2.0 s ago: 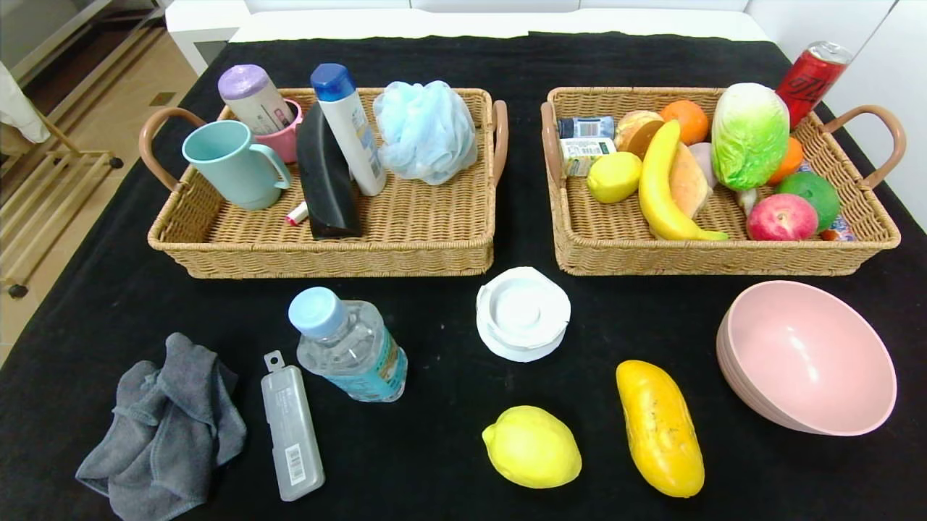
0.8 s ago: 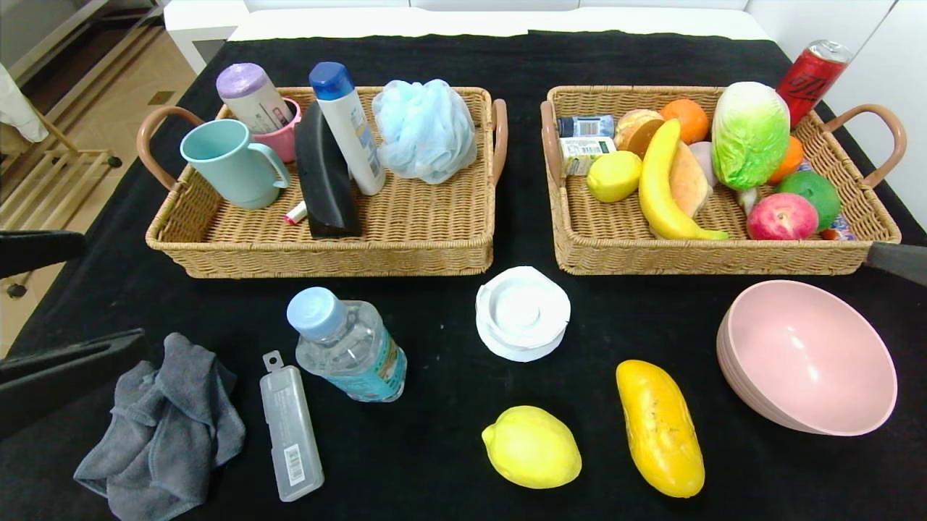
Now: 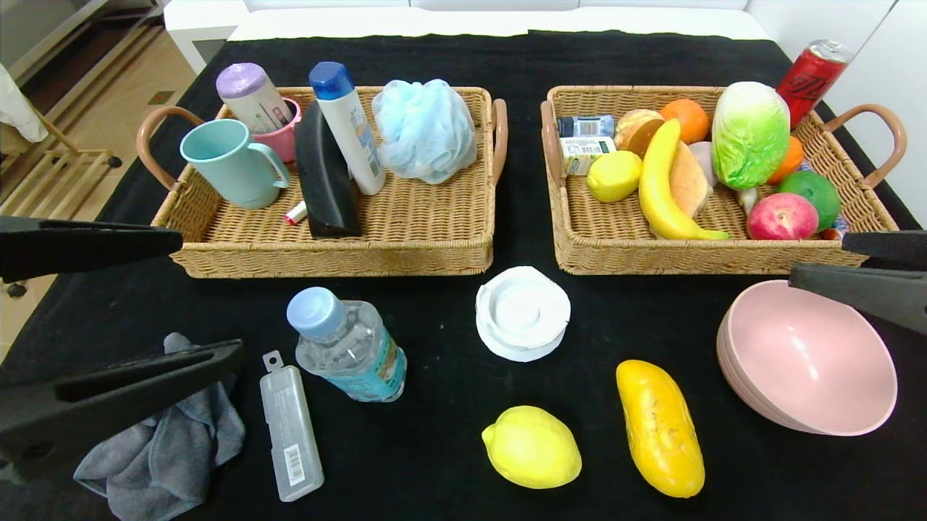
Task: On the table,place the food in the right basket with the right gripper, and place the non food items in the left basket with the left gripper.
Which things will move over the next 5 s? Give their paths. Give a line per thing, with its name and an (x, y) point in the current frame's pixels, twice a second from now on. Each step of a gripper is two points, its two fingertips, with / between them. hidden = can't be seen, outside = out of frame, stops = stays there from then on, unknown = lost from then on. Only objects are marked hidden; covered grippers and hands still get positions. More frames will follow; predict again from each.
yellow-orange mango: (660, 428) (660, 428) (660, 428) (660, 428) (660, 428) (660, 428) (660, 428) (659, 429) (656, 430) (652, 431) (654, 409)
left gripper: (183, 240)/(243, 350) (216, 247)/(281, 356) (214, 233)/(285, 334) (213, 234)/(284, 338) (210, 234)/(281, 340) (209, 236)/(280, 340) (206, 234)/(277, 339) stops
right gripper: (789, 276)/(842, 242) (747, 292)/(807, 253) (720, 334)/(786, 287) (671, 399)/(744, 334) (632, 415)/(712, 354) (610, 429)/(689, 376) (595, 438)/(678, 393) (594, 442)/(679, 400) (598, 445)/(679, 405) (604, 441)/(674, 407) (607, 415)/(673, 386)

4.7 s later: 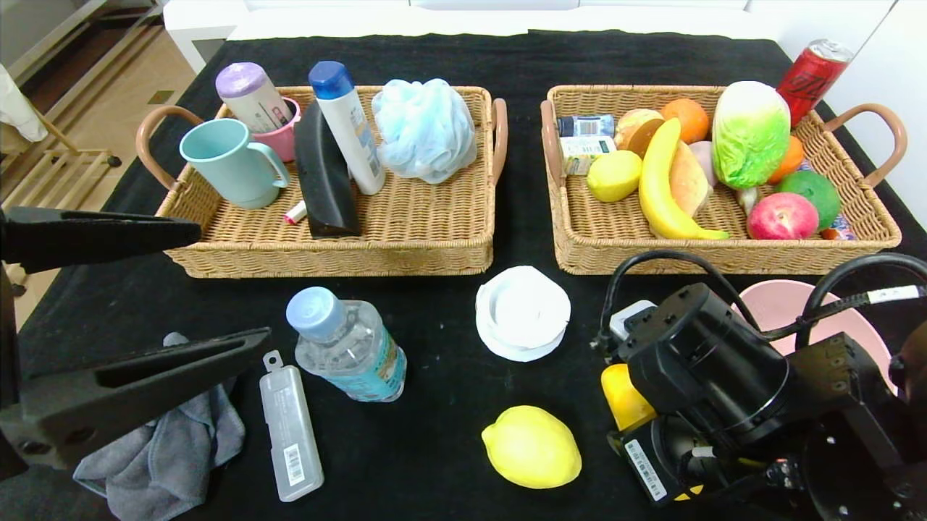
yellow-orange mango: (650, 431) (656, 389) (684, 310) (732, 209) (751, 141) (727, 137) (717, 150) (707, 162) (700, 171) stops
right gripper: (607, 439)/(672, 408) (608, 395)/(674, 367) (631, 314)/(698, 290) (677, 211)/(744, 193) (701, 142)/(764, 127) (685, 137)/(746, 124) (676, 151)/(737, 137) (670, 153)/(740, 136) (665, 160)/(742, 140) (659, 186)/(733, 163) (653, 212)/(724, 187)

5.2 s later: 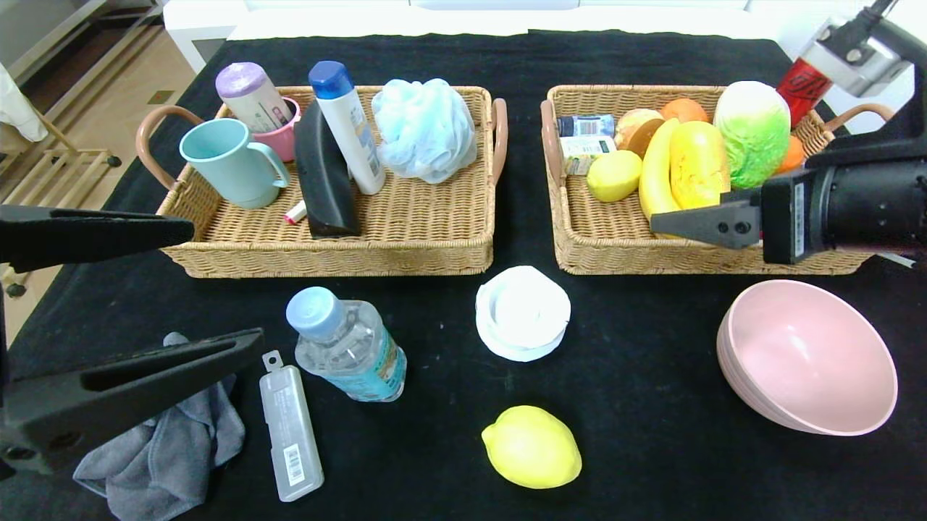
large yellow lemon: (532, 447) (532, 447) (532, 447) (532, 447) (532, 447) (532, 447) (532, 447) (532, 447) (532, 441) (529, 439) (543, 409)
right gripper: (650, 223)/(720, 197) (609, 304)/(671, 253) (564, 377)/(623, 308) (534, 423)/(594, 346) (518, 449)/(581, 373) (502, 476)/(569, 399) (489, 484)/(559, 409) (481, 492)/(558, 412) (491, 476)/(550, 418) (487, 473)/(548, 416) (498, 442)/(558, 388)

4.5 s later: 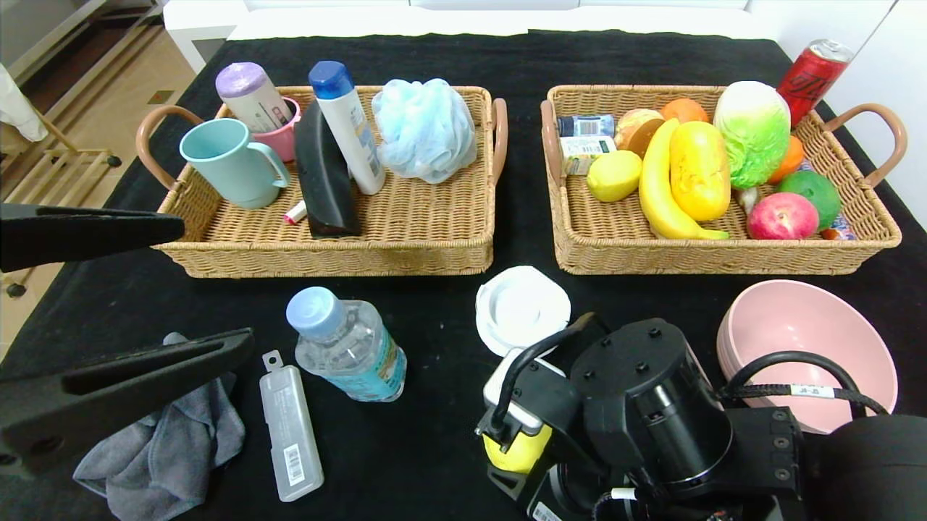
large yellow lemon: (529, 439) (544, 407) (560, 375) (604, 309) (680, 221) (746, 166) (788, 147) (829, 128) (845, 126) (849, 129) (846, 135)
right gripper: (487, 473)/(547, 415) (499, 439)/(558, 386) (511, 406)/(569, 356) (551, 335)/(609, 293) (624, 239)/(683, 210) (690, 177)/(748, 157) (733, 155)/(788, 137) (776, 132)/(829, 117) (794, 126)/(846, 112) stops

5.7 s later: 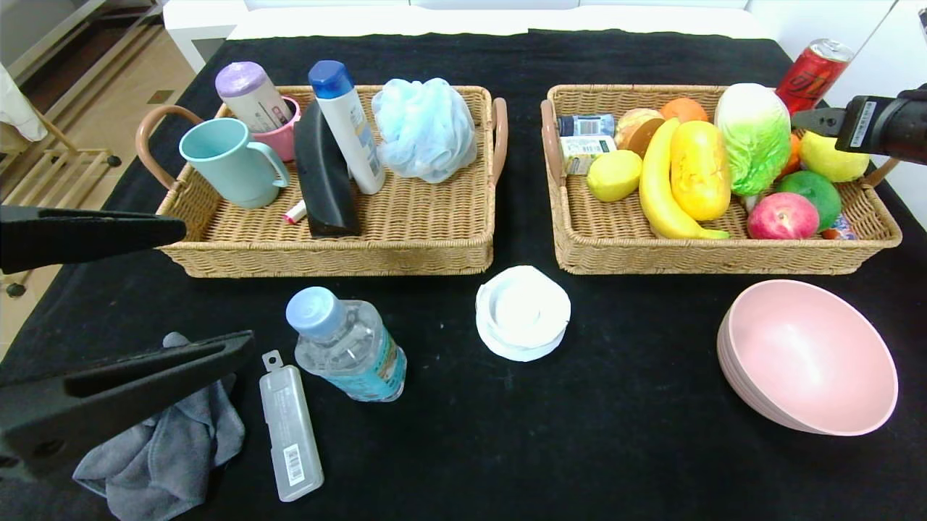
right gripper: (789, 119)/(852, 106) (796, 109)/(857, 99) (795, 118)/(856, 104) (753, 171)/(792, 133) (662, 251)/(690, 185) (553, 324)/(590, 236) (465, 379)/(513, 281) (418, 393)/(472, 296) (384, 379)/(443, 287) (362, 390)/(427, 294) (335, 395)/(407, 298)

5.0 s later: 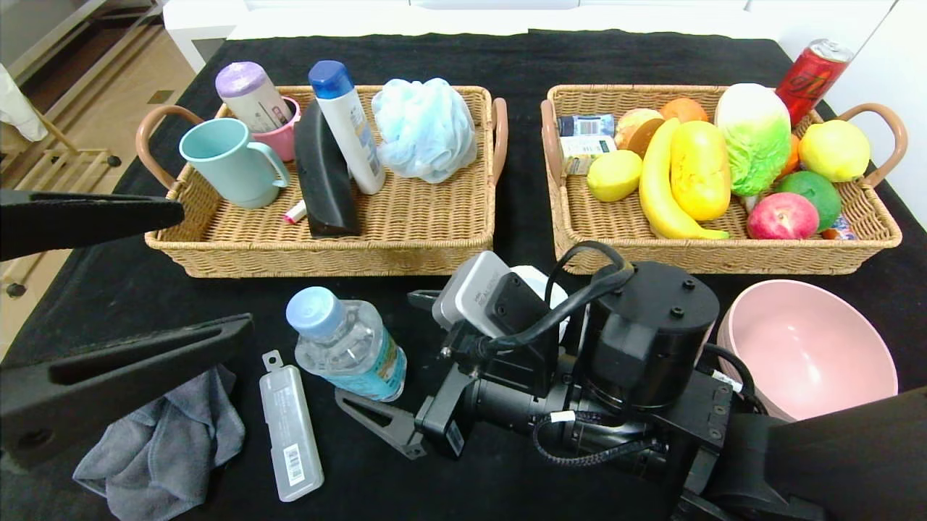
clear water bottle with blue cap: (350, 346) (350, 346) (350, 346) (350, 346) (350, 346) (350, 346) (350, 344) (350, 342) (352, 327) (376, 279) (404, 232)
left gripper: (184, 213)/(253, 323) (185, 210)/(255, 320) (187, 208)/(257, 317) (188, 205)/(259, 314) (183, 200)/(253, 307) (179, 190)/(255, 292) (178, 188)/(255, 288) (178, 188)/(255, 288) (175, 181)/(253, 277) stops
right gripper: (335, 395)/(407, 298) (324, 393)/(396, 299) (313, 390)/(385, 300) (302, 389)/(374, 302) (288, 396)/(361, 306) (278, 385)/(353, 298) (290, 372)/(348, 306) (297, 365)/(347, 311) (297, 350)/(350, 297) (318, 301)/(374, 252) (343, 252)/(401, 207)

